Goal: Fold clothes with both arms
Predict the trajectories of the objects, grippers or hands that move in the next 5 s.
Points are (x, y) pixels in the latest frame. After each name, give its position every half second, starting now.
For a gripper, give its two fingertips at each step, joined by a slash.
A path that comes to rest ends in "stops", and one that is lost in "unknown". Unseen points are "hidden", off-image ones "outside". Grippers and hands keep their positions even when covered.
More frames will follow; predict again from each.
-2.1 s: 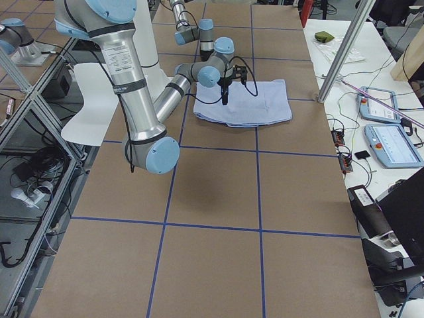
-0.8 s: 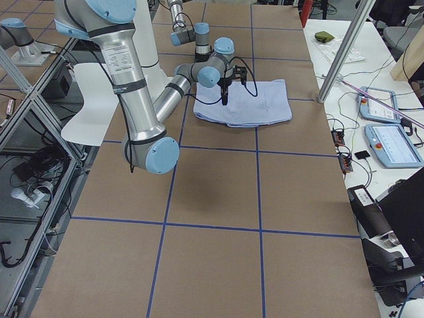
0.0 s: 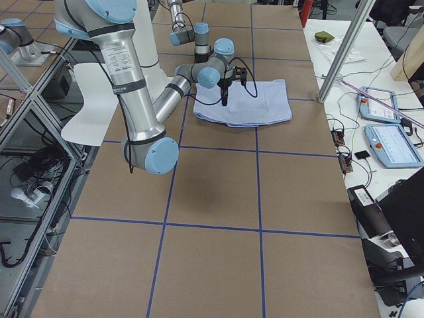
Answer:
robot's right gripper: (224, 92)/(224, 105) (222, 92)/(222, 105) (215, 92)/(212, 104) (206, 96)/(200, 107) (200, 99)/(192, 109) (200, 102)/(191, 112) (201, 105)/(192, 114) (202, 108)/(193, 117) (202, 108)/(193, 116) (199, 111)/(196, 115) (198, 111)/(198, 111)

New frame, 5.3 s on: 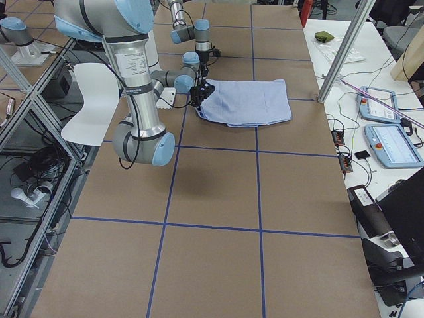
light blue shirt: (244, 103) (238, 100) (231, 96) (226, 94) (224, 94) (222, 95) (223, 95) (226, 95) (228, 95) (231, 94) (233, 94)
robot's left gripper: (204, 83)/(204, 83) (204, 80)/(204, 81) (199, 70)/(199, 70) (189, 59)/(189, 59) (186, 55)/(186, 55) (194, 57)/(195, 57) (211, 61)/(212, 61) (225, 65)/(225, 65) (229, 65)/(229, 65) (236, 67)/(236, 67) (238, 71)/(238, 71)
robot's right gripper: (199, 110)/(199, 110) (198, 103)/(198, 103) (192, 93)/(192, 94) (185, 83)/(185, 83) (186, 81)/(186, 81) (200, 85)/(200, 85) (213, 89)/(213, 89) (222, 91)/(222, 91) (230, 90)/(229, 90) (238, 91)/(238, 91) (245, 97)/(245, 97)

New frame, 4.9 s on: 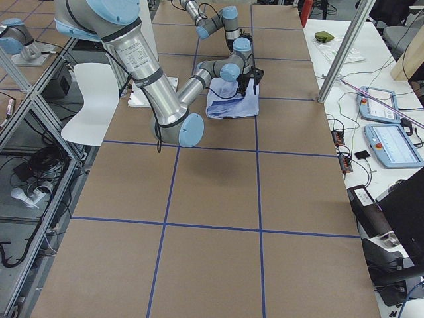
robot's left gripper: (238, 71)/(238, 71) (238, 71)/(238, 71) (240, 68)/(242, 70) (249, 54)/(254, 57) (256, 44)/(261, 48) stops
robot's right gripper: (244, 96)/(244, 96) (247, 96)/(247, 97) (252, 91)/(249, 96) (257, 83)/(252, 95) (248, 78)/(247, 90) (244, 74)/(251, 85) (245, 78)/(254, 87) (239, 81)/(247, 90) (238, 85)/(245, 92) (240, 88)/(241, 88) (247, 86)/(247, 86)

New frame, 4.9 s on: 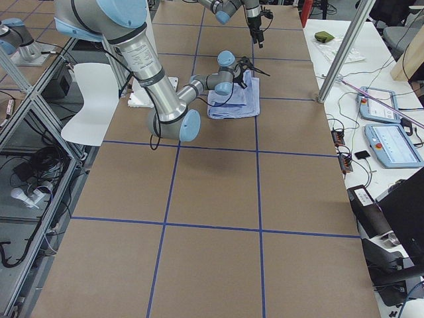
robot's left gripper: (255, 44)/(261, 48) (255, 44)/(261, 48) (256, 44)/(261, 48) (257, 42)/(262, 47) (264, 25)/(266, 30) (262, 5)/(260, 12) outside/(247, 2) outside outside outside outside
robot's right gripper: (243, 87)/(243, 87) (255, 85)/(255, 85) (258, 83)/(260, 86) (263, 74)/(269, 84) (263, 94)/(270, 107) (257, 135)/(266, 150) (238, 168)/(243, 188) (231, 176)/(234, 197) (225, 184)/(227, 206) (228, 180)/(229, 203) (227, 180)/(228, 203)

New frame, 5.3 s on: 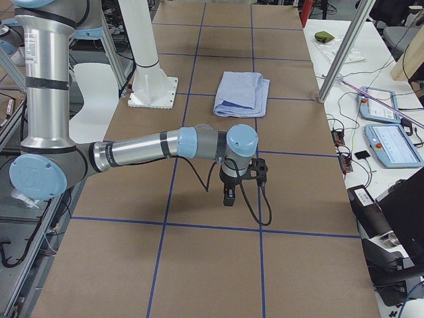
robot's right gripper: (226, 179)/(226, 202) (226, 178)/(226, 201) (224, 183)/(223, 206) (224, 199)/(223, 222) (229, 203)/(228, 227) (232, 200)/(231, 224) stops

